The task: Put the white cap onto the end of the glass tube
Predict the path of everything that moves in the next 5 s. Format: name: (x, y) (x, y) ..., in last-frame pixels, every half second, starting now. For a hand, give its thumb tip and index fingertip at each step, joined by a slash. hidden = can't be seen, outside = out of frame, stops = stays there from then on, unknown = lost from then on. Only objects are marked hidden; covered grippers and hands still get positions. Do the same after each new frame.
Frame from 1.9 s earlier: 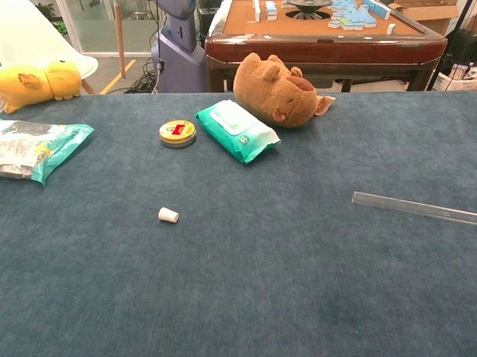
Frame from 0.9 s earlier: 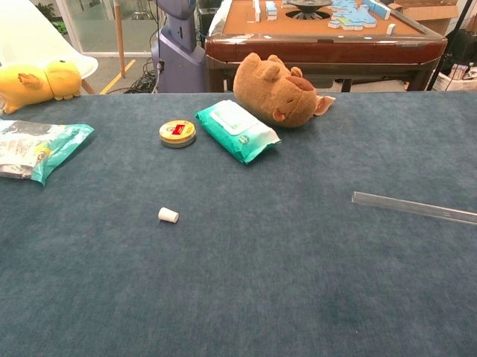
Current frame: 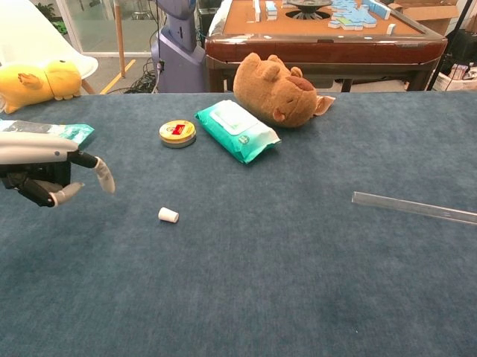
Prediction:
white cap: (168, 215) (168, 215) (168, 215) (172, 216) (181, 217) (186, 217) stops
left robot hand: (83, 184)/(113, 192) (116, 199)/(143, 202) (126, 205)/(152, 210) (136, 211)/(164, 215) (146, 208)/(173, 214) (151, 206)/(179, 206) (160, 206)/(182, 190) (173, 216)/(187, 202) (179, 221)/(192, 208) (181, 220)/(193, 208) (182, 219)/(189, 210)

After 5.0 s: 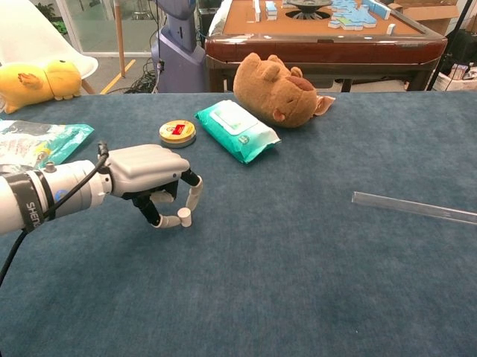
white cap: (186, 217) (183, 213) (161, 186) (141, 176) (136, 187) (137, 192) (137, 193) (130, 173) (109, 104) (111, 55) (135, 51)
clear glass tube: (421, 209) (421, 209) (421, 209) (421, 209) (421, 209) (421, 209) (422, 210) (409, 203) (346, 150) (271, 124) (238, 118)
left robot hand: (182, 219)/(189, 210) (180, 216)/(186, 205) (159, 189)/(163, 179) (139, 179)/(143, 168) (133, 190)/(138, 179) (134, 195)/(139, 184) (134, 196)/(139, 184) (127, 176)/(132, 165) (104, 106)/(108, 96) (106, 57)/(108, 47) (131, 53)/(133, 43)
right robot hand: outside outside outside (417, 190)/(414, 166) (411, 202)/(409, 181) (405, 211)/(407, 195) (405, 214)/(409, 203) (393, 206)/(399, 196) (336, 153)/(342, 145) (265, 131)/(271, 122) (234, 125)/(241, 115)

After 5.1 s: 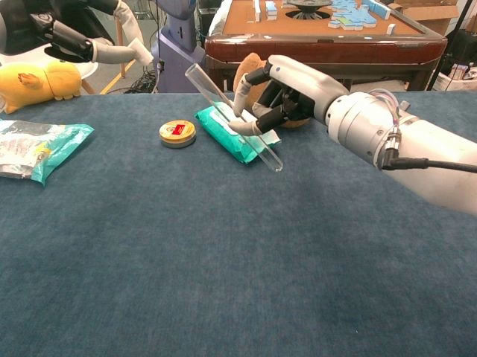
white cap: (141, 52) (160, 52) (168, 56) (171, 62) (172, 65) (180, 87) (195, 139) (219, 179) (213, 193) stops
clear glass tube: (234, 118) (222, 120) (219, 120) (217, 121) (214, 123) (231, 131) (265, 152) (285, 180) (276, 199) (274, 202) (274, 202)
left robot hand: (136, 54)/(139, 44) (155, 54)/(157, 44) (163, 58)/(164, 48) (168, 65)/(168, 55) (170, 73)/(173, 59) (162, 80)/(181, 52) (145, 83)/(168, 44) (133, 92)/(157, 54) (130, 97)/(154, 59) (131, 97)/(154, 58) (101, 97)/(123, 62)
right robot hand: (230, 124)/(237, 115) (216, 126)/(225, 118) (213, 126)/(222, 117) (211, 125)/(220, 117) (208, 126)/(217, 118) (222, 134)/(230, 126) (249, 157)/(255, 147) (268, 187)/(274, 176) (259, 203)/(266, 193) (259, 210)/(258, 186) (306, 152)/(303, 127)

